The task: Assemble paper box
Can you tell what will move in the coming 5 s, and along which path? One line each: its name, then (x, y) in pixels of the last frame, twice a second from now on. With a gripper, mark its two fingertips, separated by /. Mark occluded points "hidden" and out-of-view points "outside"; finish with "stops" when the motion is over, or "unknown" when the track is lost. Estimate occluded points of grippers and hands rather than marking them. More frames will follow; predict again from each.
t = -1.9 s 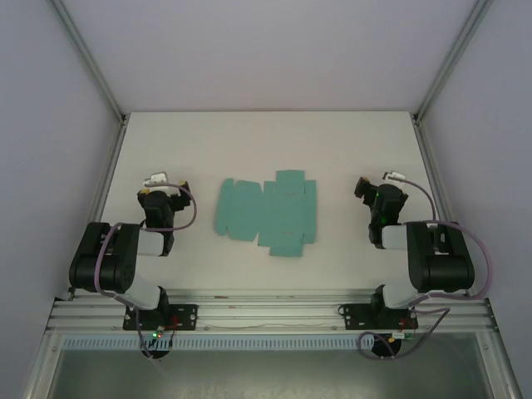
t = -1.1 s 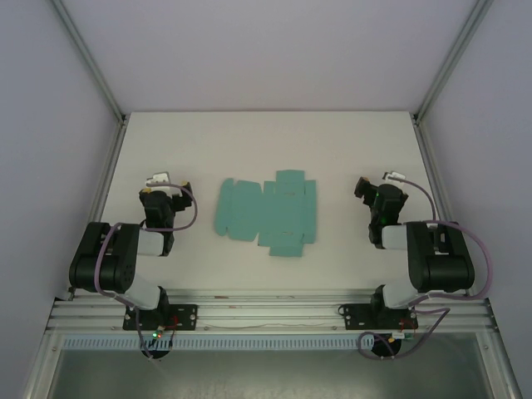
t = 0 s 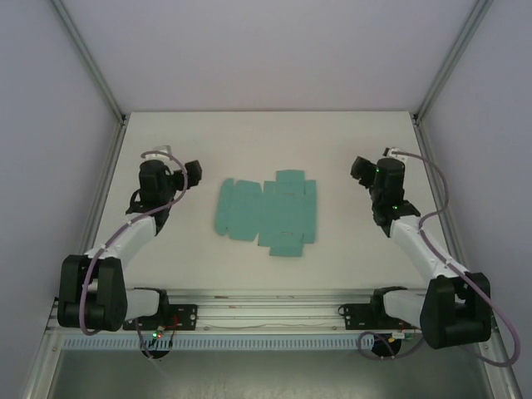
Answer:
teal paper box: (269, 212) (269, 212) (269, 210) (271, 205) (276, 189) (276, 180) (277, 188) (275, 205) (270, 219) stops
robot's left gripper: (167, 165)/(195, 161) (204, 185)/(228, 184) (216, 199)/(234, 197) (237, 195)/(237, 195) (238, 179)/(238, 179) (237, 171)/(237, 171) (232, 170)/(234, 169) (187, 185)/(211, 180) (208, 180)/(231, 176) (233, 172)/(255, 169) (247, 177)/(261, 174)
robot's right gripper: (358, 160)/(383, 165) (304, 194)/(312, 195) (302, 201)/(308, 202) (305, 198)/(312, 199) (306, 186)/(318, 183) (315, 192)/(323, 189) (317, 190)/(317, 190) (314, 198)/(314, 198) (296, 186)/(296, 185) (279, 183)/(279, 183) (277, 182)/(277, 181)

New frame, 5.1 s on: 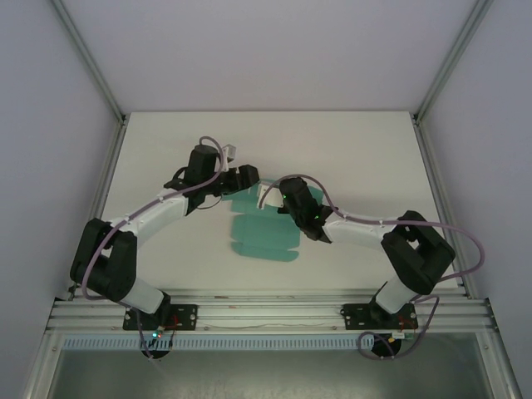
robot's left gripper: (247, 179)/(261, 175) (260, 177)/(265, 175) (250, 182)/(262, 178) (190, 210)/(215, 203) (188, 216)/(214, 209) (195, 208)/(219, 204) (211, 206)/(232, 207) (222, 206)/(242, 209) (192, 198)/(217, 194) (222, 199)/(230, 200) (230, 199)/(230, 199)

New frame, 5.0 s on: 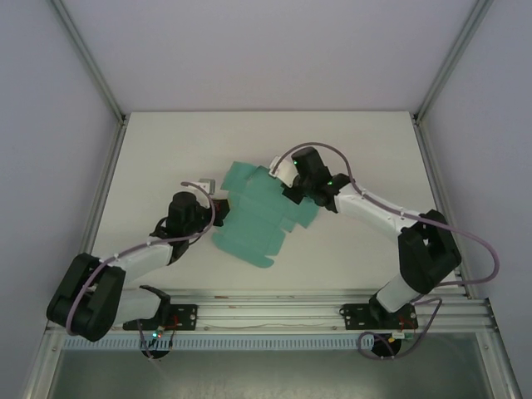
teal paper box: (263, 212) (268, 215) (267, 217) (270, 216) (272, 207) (272, 201) (274, 199) (277, 201) (277, 202) stops
robot's left gripper: (230, 199)/(230, 199) (239, 205)/(239, 205) (255, 206)/(264, 213) (240, 194)/(264, 206) (193, 188)/(220, 184) (188, 184)/(214, 177) (216, 181)/(237, 179) (228, 177)/(245, 180) (209, 180)/(232, 179) (232, 187)/(250, 189) (244, 189)/(259, 194)
robot's right gripper: (281, 179)/(281, 179) (285, 183)/(285, 183) (282, 186)/(282, 186) (284, 181)/(284, 181) (275, 174)/(275, 174) (271, 173)/(271, 173) (273, 173)/(273, 173) (275, 173)/(275, 173) (279, 170)/(279, 170) stops

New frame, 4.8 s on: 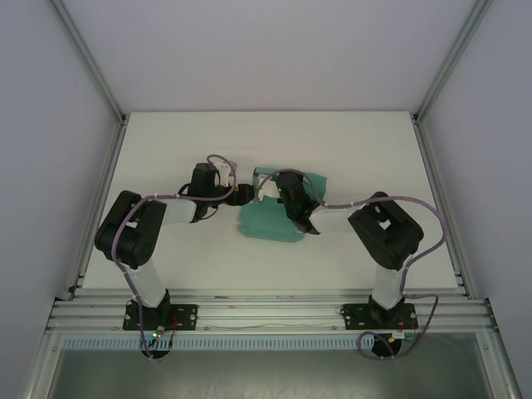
teal paper box: (279, 204) (279, 205) (280, 206) (279, 208) (276, 212) (274, 217) (273, 219) stops
robot's left gripper: (240, 186)/(256, 190) (246, 188)/(259, 193) (256, 188)/(263, 191) (258, 189)/(261, 191) (257, 188)/(258, 189) (256, 194)/(257, 194) (258, 196)/(259, 197) (254, 194)/(262, 198) (260, 186)/(263, 187) (259, 188)/(261, 189) (254, 195)/(262, 199)
robot's right gripper: (280, 171)/(280, 171) (281, 175)/(281, 175) (280, 177)/(280, 177) (282, 179)/(282, 178) (286, 186)/(286, 178) (272, 185)/(290, 156) (269, 184)/(282, 169) (267, 186)/(278, 170) stops

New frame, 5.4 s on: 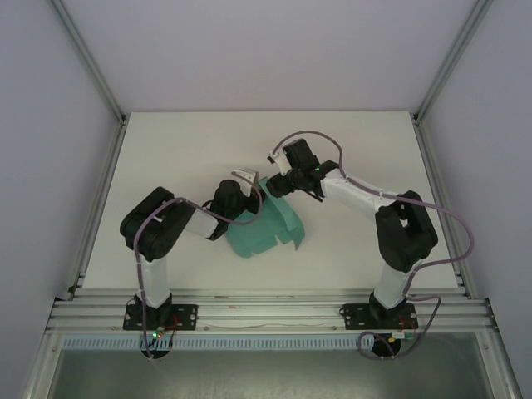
robot's left gripper: (261, 185)/(266, 187) (261, 188)/(261, 188) (255, 196)/(255, 196) (257, 196)/(258, 196) (256, 195)/(259, 196) (255, 192)/(256, 192) (251, 193)/(252, 193) (250, 195)/(251, 195) (253, 196)/(254, 196) (249, 196)/(250, 196) (243, 187)/(245, 187)
robot's right gripper: (268, 187)/(279, 174) (274, 188)/(291, 173) (292, 216)/(309, 200) (294, 204)/(294, 204) (293, 204)/(293, 203) (294, 200)/(295, 199) (295, 210)/(309, 197) (299, 195)/(326, 181) (284, 199)/(309, 186) (289, 194)/(317, 184) (306, 203)/(336, 196)

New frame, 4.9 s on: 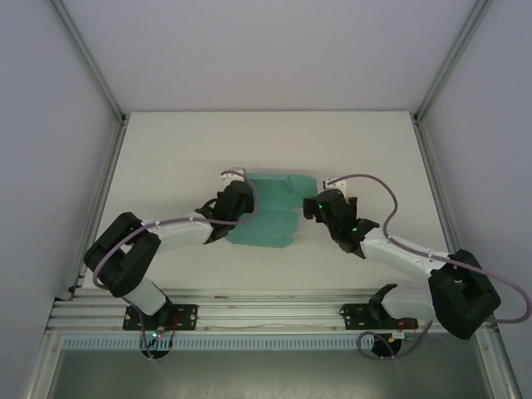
teal paper box: (269, 209) (268, 210) (266, 210) (267, 212) (262, 217) (258, 218) (256, 219) (258, 218) (267, 215) (277, 211) (282, 209)
robot's left gripper: (244, 187)/(245, 187) (242, 188)/(244, 188) (246, 190)/(247, 190) (249, 193)/(250, 193) (243, 197)/(244, 197) (247, 196)/(248, 197) (245, 197)/(246, 197) (245, 196)/(246, 196) (247, 197)/(248, 197) (251, 196)/(252, 197) (251, 198)/(252, 198)
robot's right gripper: (307, 202)/(336, 195) (301, 204)/(329, 197) (280, 197)/(307, 187) (298, 204)/(326, 194) (316, 198)/(330, 194) (294, 209)/(301, 201) (281, 214)/(289, 203) (274, 213)/(283, 201) (282, 198)/(286, 195) (292, 190)/(292, 190) (289, 192)/(291, 192)

